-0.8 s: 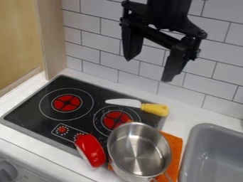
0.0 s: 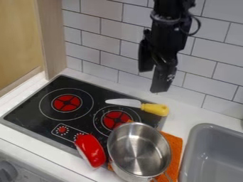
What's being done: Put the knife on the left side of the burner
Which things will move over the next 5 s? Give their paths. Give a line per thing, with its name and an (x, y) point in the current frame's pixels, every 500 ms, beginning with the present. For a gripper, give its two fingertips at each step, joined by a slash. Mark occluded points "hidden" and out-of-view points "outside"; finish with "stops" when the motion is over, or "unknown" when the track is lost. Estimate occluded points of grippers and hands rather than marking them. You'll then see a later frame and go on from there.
toy knife with yellow handle: (139, 106) (139, 106) (140, 106) (141, 105) (128, 100) (88, 78) (56, 80) (32, 96) (31, 96) (34, 94) (34, 94)
black robot gripper: (145, 71)/(158, 92) (151, 85)/(159, 104) (154, 97)/(159, 116) (154, 105)/(156, 116) (144, 101)/(145, 109) (105, 79)/(109, 85) (66, 76)/(76, 82) (37, 90)/(49, 94) (33, 90)/(47, 95) (29, 88)/(50, 96) (38, 78)/(64, 88)

